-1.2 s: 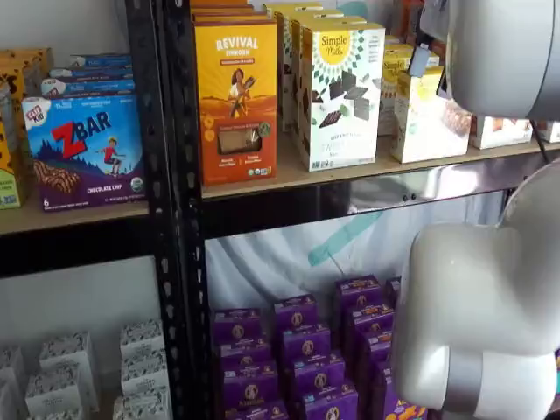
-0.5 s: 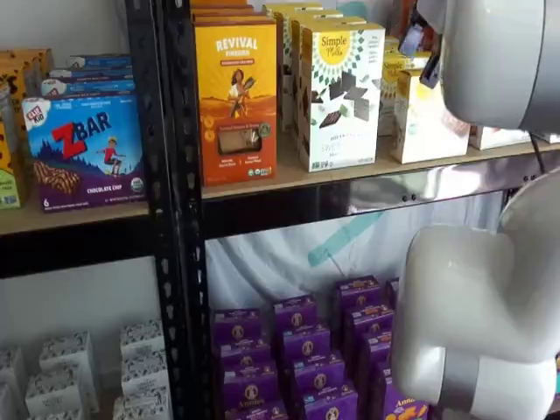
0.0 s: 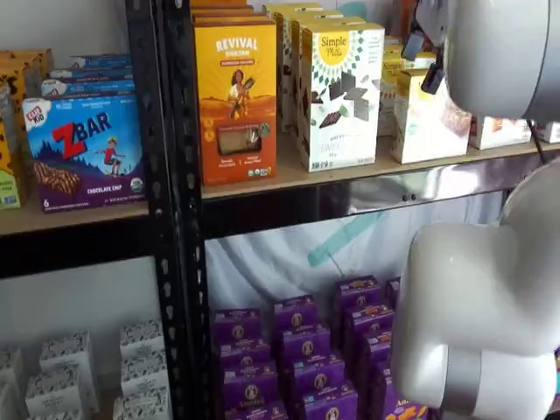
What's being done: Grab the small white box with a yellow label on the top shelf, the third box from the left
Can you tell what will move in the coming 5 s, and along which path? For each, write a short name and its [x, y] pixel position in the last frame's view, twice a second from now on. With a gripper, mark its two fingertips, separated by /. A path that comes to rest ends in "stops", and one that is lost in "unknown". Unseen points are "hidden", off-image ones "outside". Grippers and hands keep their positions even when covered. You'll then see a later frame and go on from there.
small white box with yellow label: [432, 115] [432, 115] [432, 115] [432, 115] [432, 115] [433, 115] [433, 115] [434, 115] [435, 115] [441, 113] [446, 118]
robot gripper: [409, 59]/[429, 92] [409, 68]/[432, 97] [413, 73]/[437, 101] [417, 77]/[443, 105] [418, 78]/[444, 106] [421, 83]/[438, 107] [423, 86]/[436, 108] [425, 89]/[435, 107] [426, 90]/[436, 107] [432, 87]/[442, 104] [437, 91]/[446, 108]

